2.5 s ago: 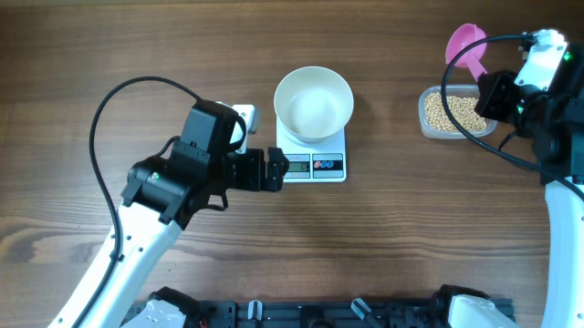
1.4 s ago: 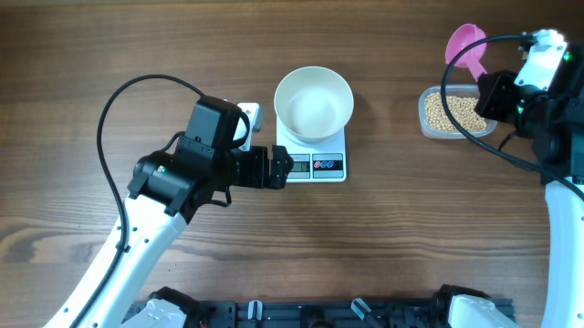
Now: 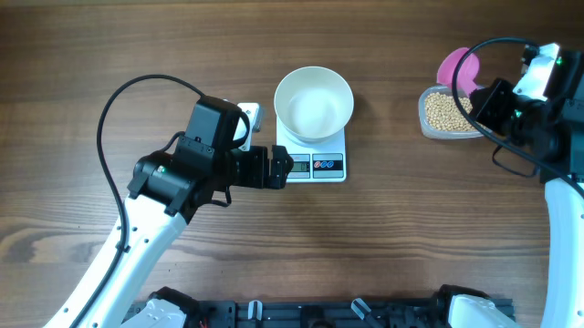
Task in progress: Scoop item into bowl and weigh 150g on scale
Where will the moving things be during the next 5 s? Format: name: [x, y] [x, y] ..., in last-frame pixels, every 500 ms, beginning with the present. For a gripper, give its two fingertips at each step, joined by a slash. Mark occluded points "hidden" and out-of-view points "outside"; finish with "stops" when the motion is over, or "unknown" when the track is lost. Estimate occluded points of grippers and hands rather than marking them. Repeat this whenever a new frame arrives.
pink measuring scoop: [461, 74] [462, 75] [468, 67] [468, 72] [466, 84] [463, 98] [468, 106] [469, 108] [468, 108] [463, 108] [457, 108]
robot's right gripper: [474, 96]/[474, 96] [475, 96]/[475, 96] [481, 90]/[481, 90] [482, 91]/[483, 91] [487, 96]/[487, 96] [478, 114]/[479, 113] [484, 120]/[484, 120] [485, 120]/[486, 120] [482, 120]/[482, 120] [476, 122]/[477, 122] [463, 124]/[464, 124]

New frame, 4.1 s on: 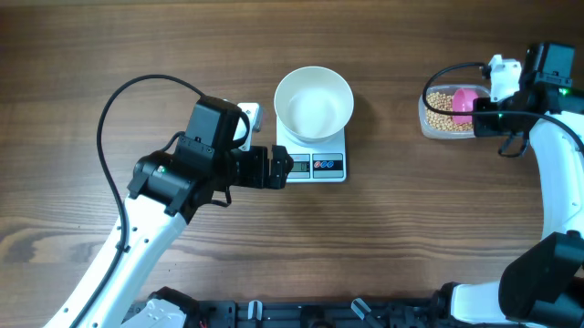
pink measuring scoop: [468, 108] [462, 108] [456, 108] [454, 110] [454, 110] [460, 105] [469, 104] [475, 99] [464, 85] [413, 70] [346, 80]
robot's right gripper: [482, 118]/[483, 118] [472, 123]/[472, 123] [462, 124]/[463, 124] [463, 127]/[463, 127] [466, 127]/[466, 128] [476, 124]/[477, 125] [489, 125]/[489, 125] [500, 126]/[500, 126] [497, 116]/[497, 117] [438, 96]/[438, 97] [368, 100]/[368, 100]

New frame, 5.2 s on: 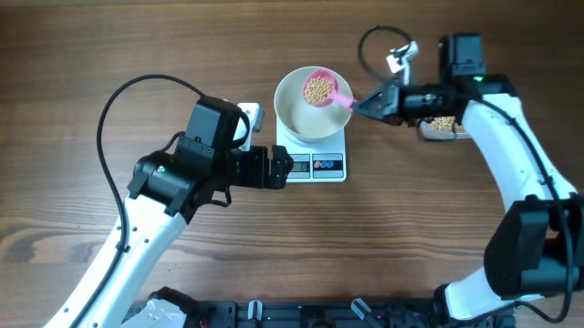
pink measuring scoop: [326, 91] [328, 88] [325, 84] [322, 80] [321, 76] [319, 72] [325, 71] [360, 67] [447, 68] [462, 86] [471, 102]
robot's right gripper: [355, 109]/[355, 109] [350, 106]/[351, 106] [343, 110]/[343, 110] [345, 104]/[345, 104] [339, 103]/[340, 102] [344, 99]/[344, 99] [345, 103]/[346, 102] [377, 92]/[377, 92] [470, 93]/[471, 93] [486, 109]/[486, 109] [480, 120]/[481, 120]

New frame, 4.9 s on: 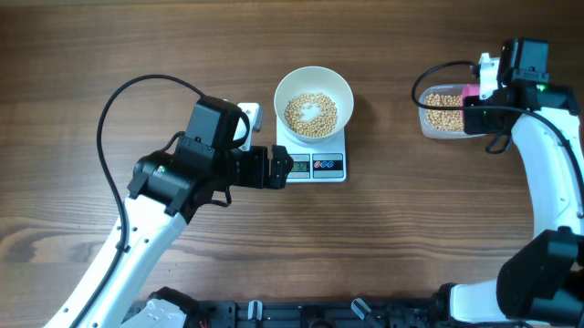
pink measuring scoop: [473, 101] [466, 104] [457, 107] [448, 110] [449, 111] [454, 110] [462, 108] [477, 104] [482, 100] [469, 92] [411, 90]
robot's right gripper: [481, 118]/[481, 118] [472, 121]/[472, 121] [458, 125]/[458, 125] [448, 127]/[448, 127] [461, 126]/[461, 126] [473, 129]/[473, 129] [483, 125]/[483, 125] [506, 126]/[506, 126] [507, 128]/[507, 128] [498, 119]/[498, 119] [440, 101]/[440, 101]

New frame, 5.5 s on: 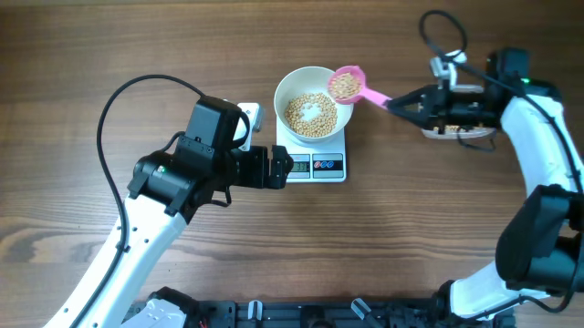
pink measuring scoop: [354, 88] [331, 99] [322, 83] [321, 77] [320, 72] [320, 67] [320, 68] [318, 71] [328, 67] [326, 70] [331, 67]
robot's right gripper: [388, 106]/[388, 106] [359, 113]/[359, 113] [344, 101]/[345, 101] [345, 95]/[345, 95] [353, 88]/[353, 88] [347, 92]/[347, 92] [349, 93]/[350, 93] [342, 100]/[342, 100] [354, 98]/[354, 98] [350, 96]/[350, 96] [346, 96]/[347, 96]

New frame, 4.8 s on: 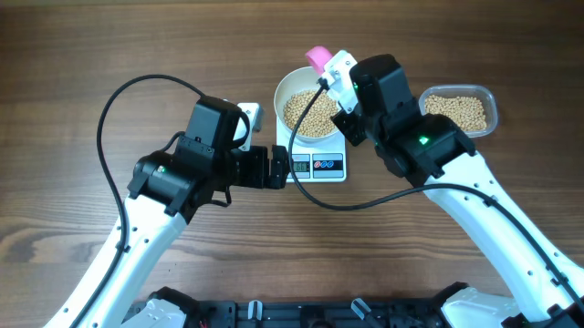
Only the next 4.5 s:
pink measuring scoop: [323, 67] [344, 68] [439, 65] [461, 89] [468, 105] [456, 108] [454, 109] [458, 108] [461, 108] [469, 107]
robot's right gripper: [348, 95]/[349, 94] [366, 92]/[367, 92] [458, 96]/[459, 96] [485, 122]/[485, 122] [473, 128]/[473, 128] [456, 132]/[457, 132] [452, 133]/[453, 133] [459, 130]/[460, 131] [468, 127]/[468, 127] [485, 125]/[485, 125]

